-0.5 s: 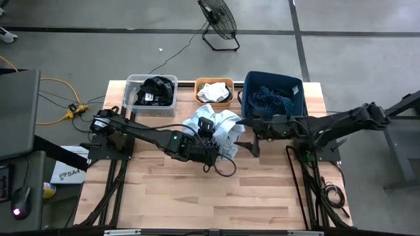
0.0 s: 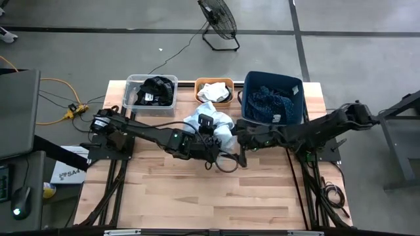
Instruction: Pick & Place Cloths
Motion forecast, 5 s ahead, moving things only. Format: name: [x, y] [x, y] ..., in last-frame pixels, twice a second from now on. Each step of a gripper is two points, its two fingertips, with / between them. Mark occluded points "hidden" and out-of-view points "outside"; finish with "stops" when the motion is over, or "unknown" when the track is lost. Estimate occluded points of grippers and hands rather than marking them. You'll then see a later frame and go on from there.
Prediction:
light blue shirt: [211, 127] [211, 126] [212, 124] [213, 125] [216, 126] [242, 109] [265, 96] [273, 100] [269, 103] stops
robot's left gripper: [216, 124]/[216, 127] [222, 127]/[222, 130] [225, 133]/[225, 135] [225, 132]/[225, 135] [220, 123]/[220, 136] [202, 119]/[204, 133] [196, 119]/[200, 133] stops
robot's right gripper: [222, 156]/[221, 138] [213, 148]/[217, 129] [212, 139]/[218, 121] [214, 135]/[216, 128] [216, 134]/[218, 128] [235, 116]/[238, 111] [269, 96]/[274, 94] [275, 98]/[280, 97] [267, 100]/[272, 100] [263, 104]/[270, 102] [261, 99]/[275, 96]

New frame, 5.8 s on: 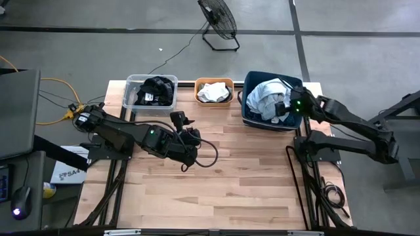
robot's left gripper: [194, 120]/[198, 134] [191, 117]/[196, 130] [193, 128]/[197, 142] [182, 131]/[184, 145] [169, 127]/[169, 140] [165, 126]/[165, 139] stops
robot's right gripper: [275, 105]/[289, 102] [273, 110]/[284, 104] [256, 141]/[259, 127] [272, 153]/[265, 135] [285, 149]/[277, 131] [279, 151]/[271, 134] [271, 146]/[265, 130] [266, 146]/[262, 132] stops

